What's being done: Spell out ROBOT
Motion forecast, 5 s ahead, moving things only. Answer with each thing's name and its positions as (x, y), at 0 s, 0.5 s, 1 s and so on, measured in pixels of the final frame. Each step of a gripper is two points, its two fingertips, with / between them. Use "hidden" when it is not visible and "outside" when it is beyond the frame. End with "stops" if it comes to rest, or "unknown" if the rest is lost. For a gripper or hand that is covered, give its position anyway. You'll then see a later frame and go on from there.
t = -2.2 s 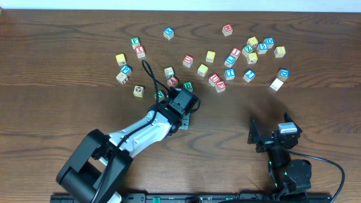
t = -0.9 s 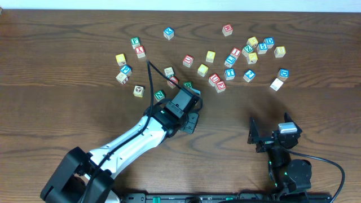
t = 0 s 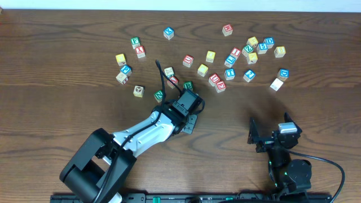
robot's left gripper: (184, 120)/(185, 120) (184, 116)/(185, 116) (182, 114)/(183, 114) (180, 113)/(181, 113) (180, 112)/(181, 112) (178, 112)/(179, 112) (176, 112)/(177, 112) (177, 111)/(178, 111) (182, 110)/(183, 111) (174, 101)/(186, 104) (165, 103)/(187, 109)

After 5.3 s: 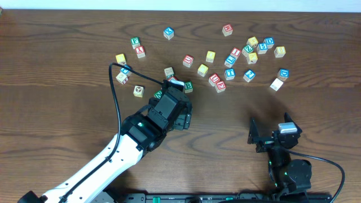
robot's left gripper: (165, 103)/(187, 109) (167, 99)/(194, 103) (185, 78)/(208, 74) (181, 82)/(207, 75) (177, 86)/(202, 79) (177, 90)/(200, 83) (176, 93)/(199, 86) (174, 89)/(195, 83) (178, 88)/(197, 83) (179, 88)/(195, 84) (180, 88)/(194, 85)

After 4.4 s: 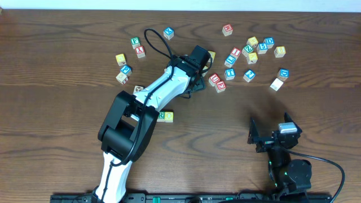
robot's left gripper: (178, 89)/(196, 84) (180, 88)/(194, 85) (180, 89)/(193, 86) (182, 89)/(193, 86) (184, 89)/(194, 86) (184, 89)/(194, 86) (184, 89)/(194, 87) (185, 89)/(193, 87) (186, 89)/(192, 87) (181, 82)/(188, 81) (172, 111)/(180, 112)

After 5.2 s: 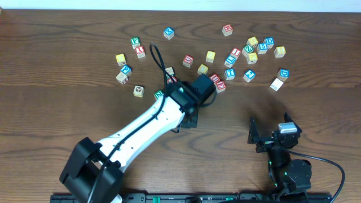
robot's left gripper: (174, 118)/(182, 119) (184, 122)/(191, 123) (177, 121)/(184, 121) (177, 120)/(184, 119) (173, 117)/(180, 117) (174, 118)/(180, 118) (174, 118)/(181, 118) (173, 120)/(183, 119) stops

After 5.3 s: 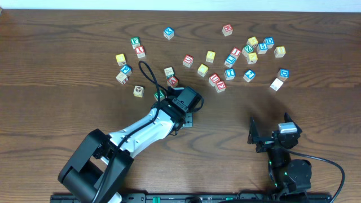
robot's left gripper: (174, 118)/(184, 117) (173, 117)/(184, 117) (176, 110)/(187, 110) (181, 105)/(187, 105) (187, 100)/(188, 100) (184, 105)/(185, 105) (182, 108)/(183, 108) (182, 109)/(183, 109) (186, 104)/(187, 104) (186, 112)/(187, 112) (183, 114)/(184, 114)

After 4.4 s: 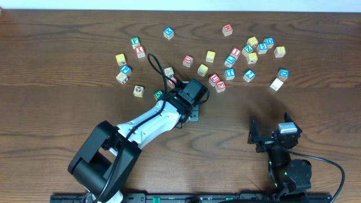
robot's left gripper: (186, 111)/(187, 111) (184, 114)/(185, 114) (181, 114)/(182, 114) (181, 114)/(182, 114) (180, 115)/(181, 115) (179, 116)/(180, 116) (178, 117)/(179, 117) (177, 118)/(178, 118) (181, 115)/(182, 115) (185, 107)/(186, 107) (169, 98)/(193, 100)

